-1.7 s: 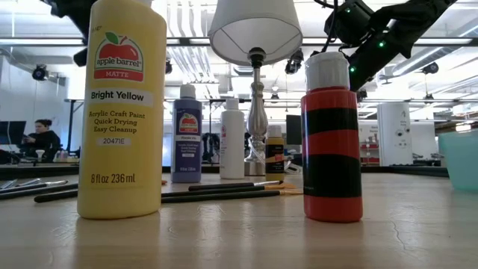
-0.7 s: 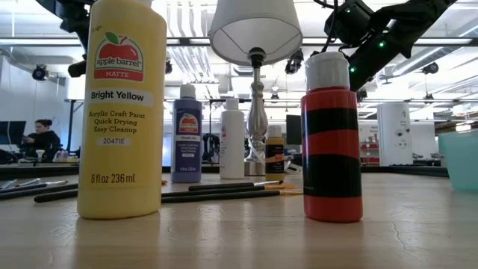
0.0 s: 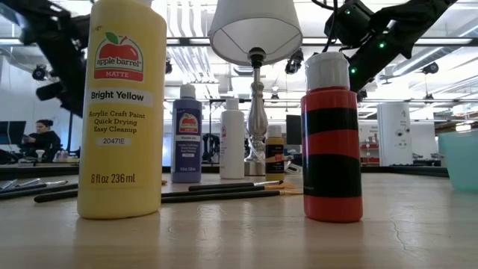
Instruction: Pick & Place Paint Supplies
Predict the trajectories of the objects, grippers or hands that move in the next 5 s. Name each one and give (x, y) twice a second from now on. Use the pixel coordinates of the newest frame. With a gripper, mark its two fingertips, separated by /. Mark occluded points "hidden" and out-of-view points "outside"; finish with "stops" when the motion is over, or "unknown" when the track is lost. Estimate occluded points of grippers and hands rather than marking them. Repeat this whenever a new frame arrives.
left gripper: (96, 126)/(119, 120) (100, 131)/(124, 126) (105, 137)/(129, 133) (109, 142)/(133, 139) (111, 143)/(135, 140) (112, 143)/(137, 140) (113, 145)/(137, 141) (116, 147)/(137, 143) (119, 143)/(137, 140) (123, 140)/(137, 137) (127, 125)/(141, 122)

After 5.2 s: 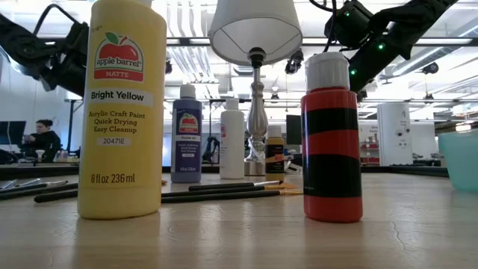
dark blue-gray paint bottle: hidden (154, 105) (149, 46) (176, 22) (223, 21) (264, 25) (285, 24) (285, 23) (285, 25) (317, 21) (387, 7)
left gripper: (130, 117)/(143, 114) (143, 91)/(155, 88) (140, 34)/(153, 31) (168, 8)/(181, 5) (215, 3)/(228, 1) (259, 5)/(266, 1) (278, 5)/(284, 0) (278, 5)/(284, 0) (278, 6)/(284, 1) (252, 6)/(249, 2) (249, 13)/(248, 9)
right gripper: (312, 126)/(326, 129) (312, 126)/(326, 129) (289, 83)/(292, 93) outside outside outside outside outside outside outside outside

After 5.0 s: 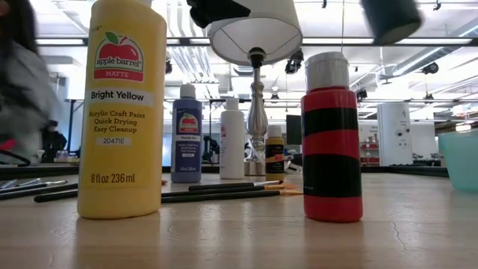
dark blue-gray paint bottle: (387, 7) (461, 3) hidden hidden hidden hidden hidden hidden hidden hidden hidden
left gripper: (249, 13)/(248, 9) (251, 11)/(249, 6) (253, 6)/(250, 1) (249, 3)/(246, 1) (246, 1)/(242, 0) stops

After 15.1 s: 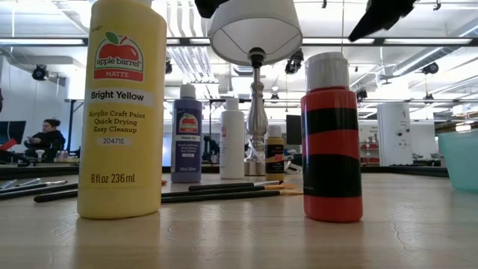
left gripper: (242, 0)/(238, 0) (236, 0)/(232, 0) (216, 1)/(212, 0) (196, 1)/(192, 0) (176, 2)/(172, 0) stops
right gripper: (349, 38)/(352, 41) (344, 55)/(347, 59) (323, 81)/(327, 85) (302, 107)/(307, 110) (282, 133)/(288, 136) (280, 151)/(288, 155) (279, 166)/(288, 170) (280, 175)/(289, 179) (280, 182)/(289, 186) (277, 178)/(288, 182) (274, 175)/(287, 178)

